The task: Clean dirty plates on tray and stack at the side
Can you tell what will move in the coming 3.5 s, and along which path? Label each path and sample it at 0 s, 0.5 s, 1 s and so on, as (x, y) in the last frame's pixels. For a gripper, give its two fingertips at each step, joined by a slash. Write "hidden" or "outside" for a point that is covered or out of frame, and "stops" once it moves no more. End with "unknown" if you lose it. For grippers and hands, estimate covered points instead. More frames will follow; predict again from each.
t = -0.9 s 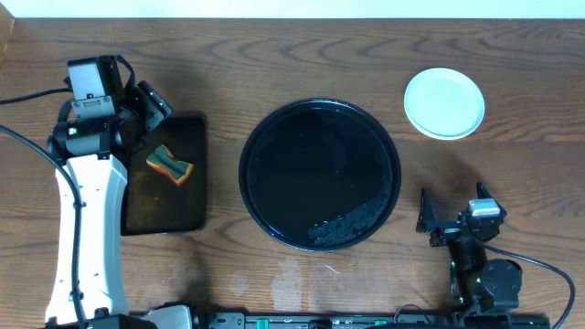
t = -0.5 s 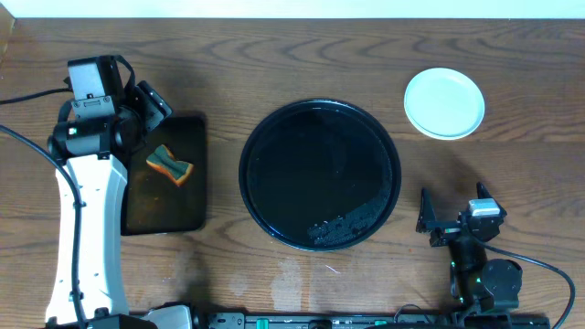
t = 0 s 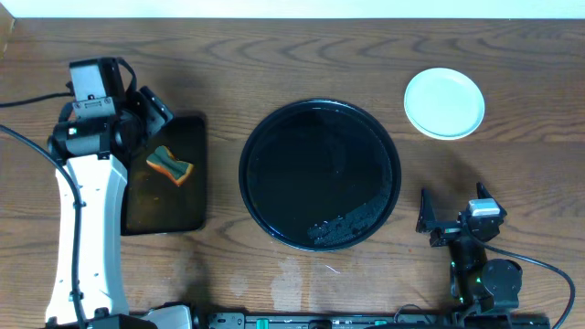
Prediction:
robot's left gripper: (129, 115)/(162, 90) (148, 147)/(183, 129) (167, 172)/(203, 163) (170, 183)/(207, 179) (168, 181)/(208, 181) (164, 180)/(206, 181) stops

